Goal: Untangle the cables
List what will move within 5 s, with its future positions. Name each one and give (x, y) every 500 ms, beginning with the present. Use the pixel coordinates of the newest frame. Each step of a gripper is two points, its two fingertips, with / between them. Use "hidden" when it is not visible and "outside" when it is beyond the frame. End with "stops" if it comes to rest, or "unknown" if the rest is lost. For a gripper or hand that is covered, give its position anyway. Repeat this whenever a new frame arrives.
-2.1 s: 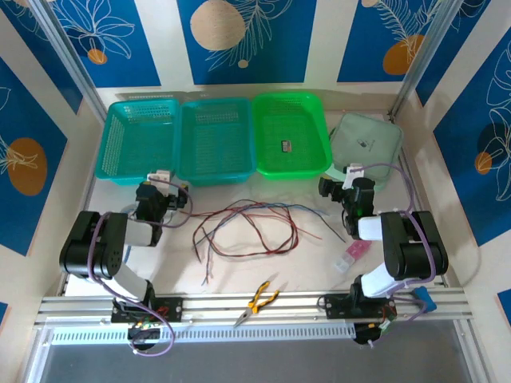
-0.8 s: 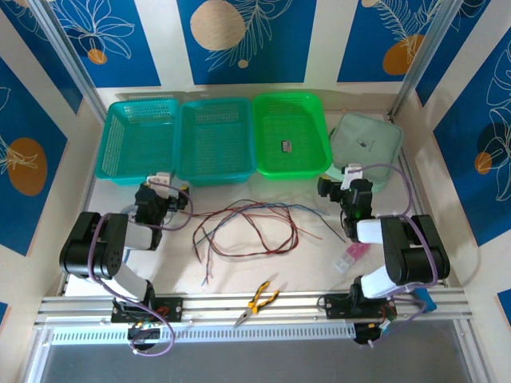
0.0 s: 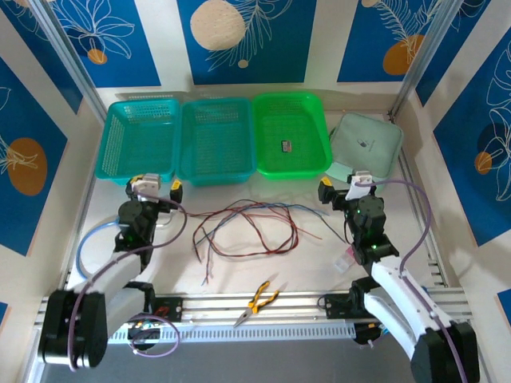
thin red wire: (245, 228) (245, 228) (245, 228) (245, 228) (245, 228) (245, 228) (245, 228) (245, 228) (244, 228) (246, 225) (252, 216)
thin blue wire: (246, 219) (246, 219) (246, 219) (246, 219) (246, 219) (246, 219) (246, 219) (246, 219) (244, 219) (246, 217) (253, 210)
robot's left gripper: (145, 177)/(175, 181) (134, 187)/(166, 186) (151, 209)/(179, 204) (159, 216)/(185, 209) (162, 225)/(186, 216) (163, 227)/(186, 218) (163, 227)/(186, 218) (163, 228)/(186, 218) (163, 228)/(186, 218) (166, 216)/(188, 206) (171, 175)/(188, 164)
robot's right gripper: (327, 178)/(358, 177) (278, 194)/(307, 189) (234, 219)/(254, 224) (219, 214)/(232, 219) (213, 252)/(224, 253) (210, 264)/(218, 264) (206, 265)/(211, 265) (206, 267)/(210, 267) (207, 268)/(208, 268) (211, 261)/(211, 261) (216, 210)/(216, 210)

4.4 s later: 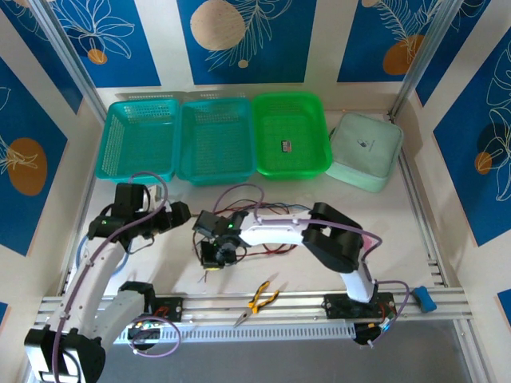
thin red wire: (244, 227) (251, 218) (258, 209) (262, 207) (261, 205) (261, 205) (261, 203) (260, 196) (269, 178) (263, 164) (233, 168)
thin blue wire: (245, 219) (252, 211) (258, 204) (262, 203) (261, 202) (261, 202) (261, 200) (262, 194) (274, 175) (270, 162) (238, 168)
robot's left gripper: (165, 224)/(188, 214) (171, 179)/(188, 168) (178, 171)/(190, 161) (208, 168)/(216, 163) (223, 174)/(231, 170) (223, 178)/(231, 175) (228, 181)/(229, 181) (227, 175)/(227, 175) (216, 162)/(216, 162) (208, 144)/(208, 144) (173, 131)/(174, 131)
robot's right gripper: (210, 266)/(210, 266) (212, 221)/(213, 221) (222, 171)/(222, 171) (233, 181)/(233, 181) (231, 178)/(231, 178) (230, 177)/(230, 177) (229, 175)/(229, 175) (243, 168)/(243, 168) (267, 156)/(267, 156) (297, 125)/(297, 125) (331, 105)/(331, 105)

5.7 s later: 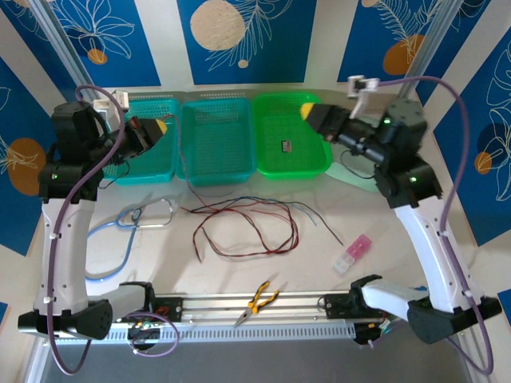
thin red wire: (190, 174) (209, 159) (209, 160) (211, 160) (223, 150) (236, 141) (239, 132) (207, 124) (174, 116) (140, 104) (127, 86)
thin blue wire: (194, 176) (211, 162) (211, 163) (221, 161) (274, 147) (327, 133) (362, 118) (330, 99) (298, 79) (263, 61) (227, 73)
robot's left gripper: (163, 126)/(163, 126) (175, 118)/(176, 117) (178, 125)/(178, 125) (178, 127)/(178, 127) (175, 127)/(175, 127) (160, 138)/(161, 138) (134, 147)/(134, 147) (123, 134)/(123, 133) (106, 91)/(106, 90) (98, 73)/(98, 72) (86, 43)/(86, 43)
robot's right gripper: (304, 106)/(308, 107) (239, 134)/(251, 138) (209, 114)/(220, 128) (193, 121)/(199, 128) (230, 116)/(230, 116) (361, 96)/(361, 96) (416, 100)/(416, 101) (431, 107)/(431, 107) (345, 68)/(345, 68) (254, 15)/(254, 16) (237, 7)/(237, 7)

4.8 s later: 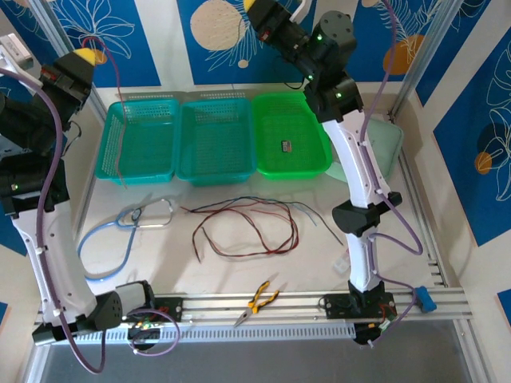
thin red wire: (117, 93) (144, 76) (120, 75) (130, 76) (120, 80) (119, 85) (129, 96) (141, 110) (153, 124) (155, 133) (150, 136)
thin blue wire: (239, 52) (209, 104) (219, 148) (218, 163) stops
robot's left gripper: (89, 52)/(89, 52) (83, 39)/(84, 39) (76, 22)/(76, 22) (81, 32)/(82, 31) (81, 33)/(81, 32) (73, 31)/(73, 31) (94, 67)/(94, 67) (129, 102)/(129, 102) (139, 118)/(139, 118) (137, 142)/(137, 142) (146, 155)/(159, 147)
robot's right gripper: outside (216, 47)/(216, 48) (216, 128)/(217, 128) (221, 160)/(225, 162) (214, 139)/(228, 143) (209, 123)/(226, 127) (218, 127)/(234, 131) (221, 131)/(237, 135) (234, 137)/(250, 141) (254, 140)/(271, 144) (259, 147)/(277, 151)

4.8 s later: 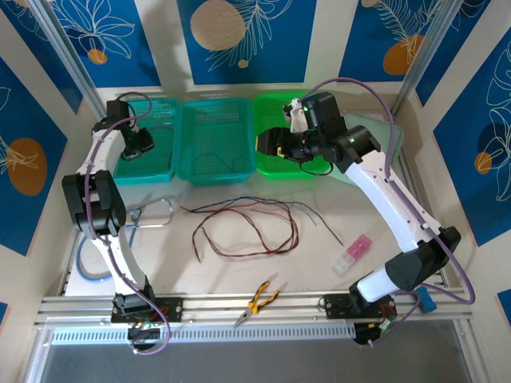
robot's left gripper: (148, 149)/(150, 148) (142, 154)/(159, 145) (152, 142)/(174, 137) (190, 199)/(208, 197) (203, 212)/(221, 210) (204, 213)/(222, 211) (204, 213)/(222, 211) (206, 209)/(225, 207) stops
robot's right gripper: (259, 146)/(276, 150) (267, 158)/(285, 161) (296, 192)/(314, 198) (307, 223)/(321, 228) (316, 212)/(326, 216) (309, 212)/(318, 213) (310, 209)/(320, 209) (322, 219)/(331, 220) (323, 220)/(329, 221) (322, 222)/(325, 222) (312, 225)/(312, 225)

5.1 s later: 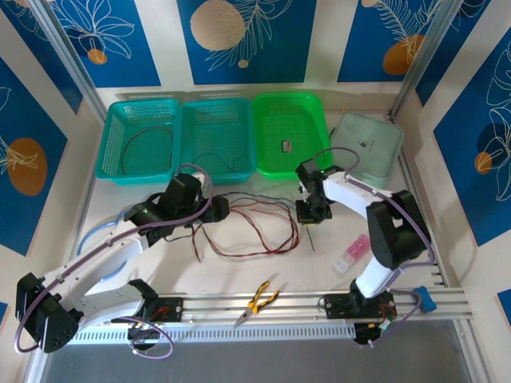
thin blue wire: (245, 201) (242, 201) (244, 191) (246, 182) (247, 173) (248, 166) (248, 166) (248, 165) (238, 162) (216, 167) (212, 171)
thin black wire: (262, 203) (259, 199) (257, 187) (255, 175) (251, 164) (248, 154) (249, 149) (253, 143) (261, 132) (247, 142) (223, 157)
robot's left gripper: (208, 208)/(226, 207) (210, 195)/(229, 196) (228, 164)/(245, 175) (257, 157)/(269, 171) (254, 156)/(267, 165) (248, 156)/(262, 161) (257, 146)/(267, 143) (260, 152)/(261, 151) (242, 157)/(243, 157) (201, 158)/(202, 158) (203, 155)/(204, 155)
robot's right gripper: (308, 223)/(309, 223) (301, 212)/(301, 212) (296, 193)/(297, 193) (286, 169)/(287, 169) (277, 156)/(277, 156) (270, 137)/(270, 137) (270, 129)/(270, 129) (276, 125)/(276, 125) (303, 113)/(303, 113) (357, 97)/(357, 98) (301, 121)/(308, 130)

